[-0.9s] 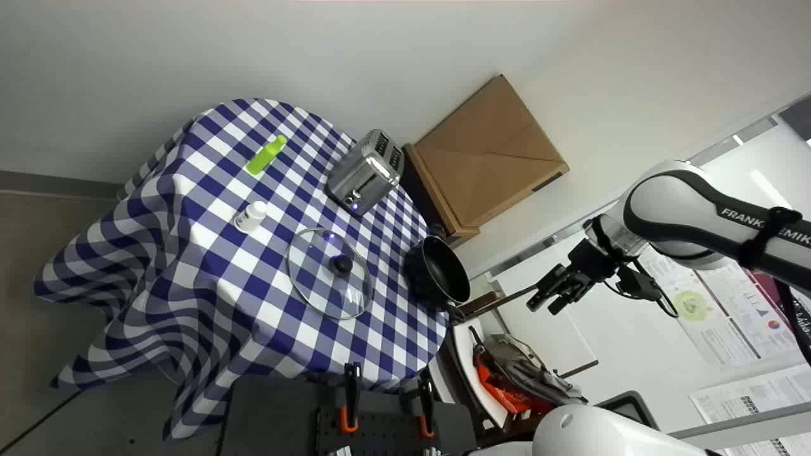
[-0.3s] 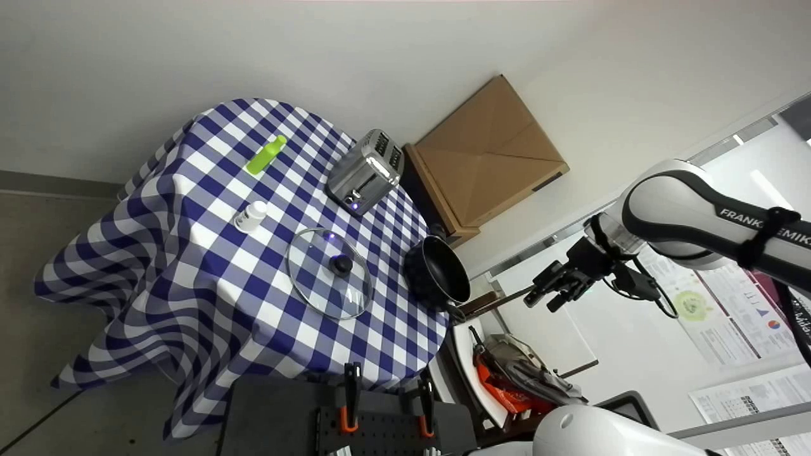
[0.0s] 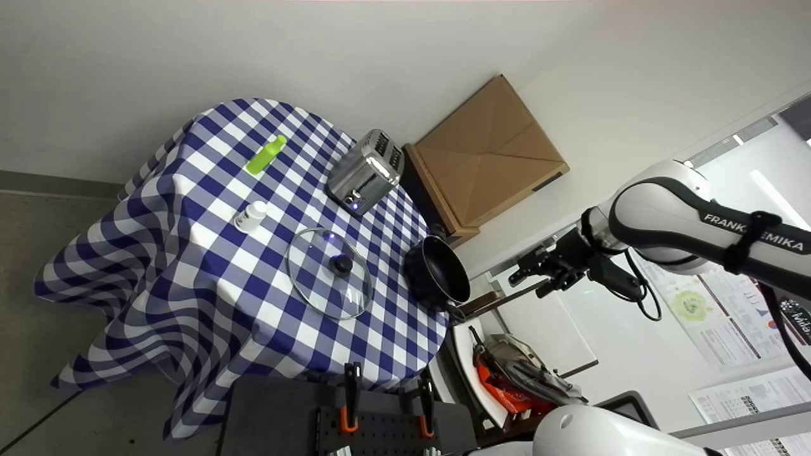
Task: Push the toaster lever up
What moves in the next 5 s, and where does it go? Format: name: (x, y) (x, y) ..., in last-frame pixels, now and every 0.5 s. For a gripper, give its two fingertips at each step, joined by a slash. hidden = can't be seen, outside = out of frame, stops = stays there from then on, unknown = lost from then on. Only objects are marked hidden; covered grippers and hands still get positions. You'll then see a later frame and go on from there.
gripper: (538, 295)/(512, 285) (499, 271)/(473, 260) (453, 261)/(427, 251) (422, 251)/(397, 243) (401, 234)/(376, 227) (394, 228)/(369, 218) (390, 228)/(365, 218) (385, 227)/(361, 217) (382, 225)/(358, 216) (379, 220)/(354, 212) (384, 217)/(359, 209)

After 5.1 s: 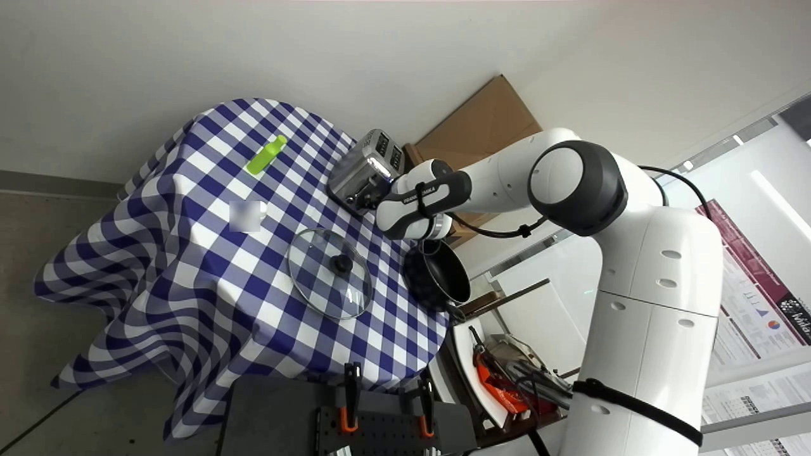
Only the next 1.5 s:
gripper: (384, 217)/(359, 209) (380, 228)/(355, 222) (415, 244)/(390, 234) (429, 259)/(405, 241)

